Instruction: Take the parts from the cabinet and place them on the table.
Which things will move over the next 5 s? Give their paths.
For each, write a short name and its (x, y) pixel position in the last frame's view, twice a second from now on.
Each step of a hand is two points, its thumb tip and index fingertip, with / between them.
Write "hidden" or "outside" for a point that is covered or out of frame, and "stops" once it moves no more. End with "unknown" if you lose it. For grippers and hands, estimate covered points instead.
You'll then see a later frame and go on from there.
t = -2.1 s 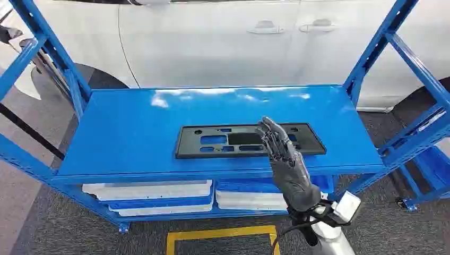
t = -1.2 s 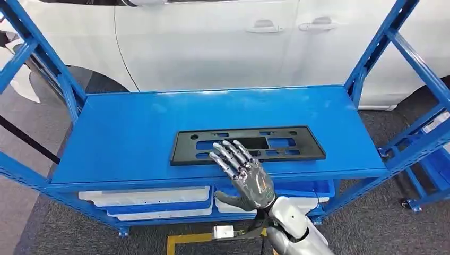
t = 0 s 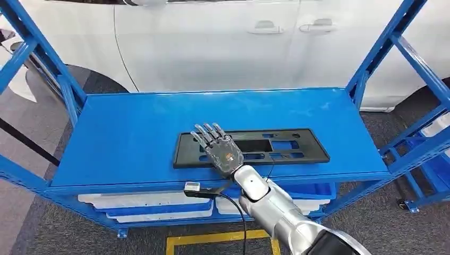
black license plate holder: (250, 148) (250, 135) (257, 132) (265, 130) (286, 101) (307, 73) (304, 76) (265, 120) (262, 139) (285, 150) (292, 152)
right robot hand: (210, 163)/(192, 133) (236, 147)/(226, 116) (246, 145)/(240, 122) (257, 143)/(255, 127) (271, 126)/(272, 107) (285, 109)/(289, 86) (279, 121)/(286, 95) (247, 169)/(257, 143) (248, 196)/(255, 167) (266, 209)/(274, 177) (273, 208)/(280, 176)

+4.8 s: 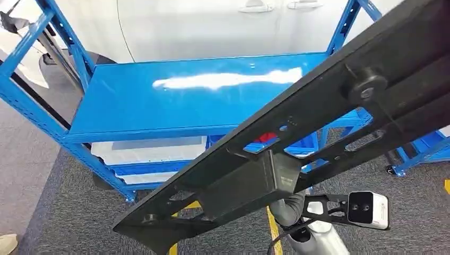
black license plate holder: (292, 148) (292, 158) (302, 151) (309, 151) (316, 169) (323, 187) (325, 181) (326, 176) (328, 175) (329, 182) (330, 189)
right robot hand: (274, 201)/(283, 170) (271, 218)/(276, 185) (269, 213)/(278, 176) (275, 211)/(283, 176) (279, 223)/(288, 185) (294, 237)/(297, 197) (288, 232)/(298, 191) (283, 226)/(298, 185) (281, 225)/(300, 184) (286, 231)/(302, 191) (290, 237)/(304, 197)

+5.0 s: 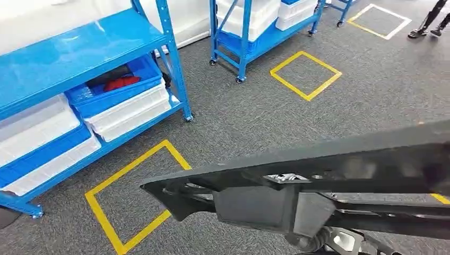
black license plate holder: (330, 189) (334, 174) (337, 151) (316, 136) (316, 130) (313, 126) (309, 123) (319, 125) (318, 128) (303, 126) (255, 118)
right robot hand: (290, 237)/(304, 197) (294, 226)/(309, 185) (297, 208)/(314, 175) (290, 188)/(303, 160) (292, 176)/(303, 150) (288, 169)/(299, 145) (284, 163)/(295, 139) (293, 172)/(303, 143) (289, 177)/(301, 147) (277, 177)/(289, 147) (240, 172)/(251, 144)

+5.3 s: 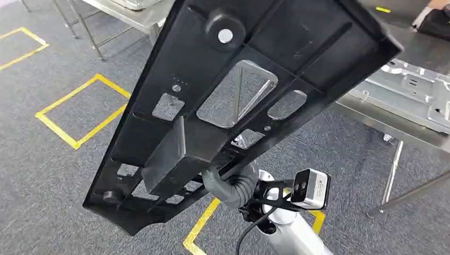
black license plate holder: (214, 116) (219, 115) (232, 117) (244, 126) (249, 130) (255, 130) (263, 130) (269, 128) (277, 128) (287, 131) (296, 132)
right robot hand: (207, 173)/(219, 147) (210, 168)/(222, 143) (221, 169)/(231, 144) (232, 178)/(241, 154) (235, 183)/(244, 158) (240, 183)/(249, 158) (245, 183)/(254, 158) (248, 183)/(257, 158) (254, 184)/(263, 158) (260, 188)/(270, 161) (266, 191)/(276, 163)

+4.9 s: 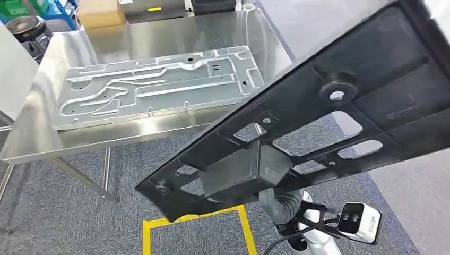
black license plate holder: (295, 132) (298, 131) (301, 130) (295, 99) (274, 32) (241, 22) (207, 131) (211, 135) (210, 131) (219, 137) (221, 139)
right robot hand: (266, 192)/(276, 163) (268, 190)/(278, 162) (268, 191)/(278, 163) (262, 158)/(274, 132) (269, 39)/(283, 32) (229, 20)/(243, 14) (199, 137)/(196, 124) (202, 142)/(196, 123) (199, 141)/(188, 106) (249, 113)/(248, 58) (367, 143)/(386, 106)

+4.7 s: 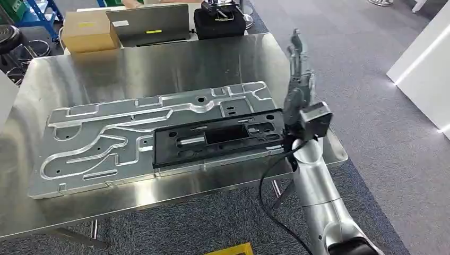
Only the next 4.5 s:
black license plate holder: (224, 137) (219, 140) (223, 130) (229, 113) (236, 95) (234, 82) (228, 68) (223, 53) (224, 46) (222, 44)
right robot hand: (287, 101)/(293, 39) (421, 171)/(449, 151) outside (419, 215)/(436, 182) (402, 230)/(414, 203) outside outside outside outside outside

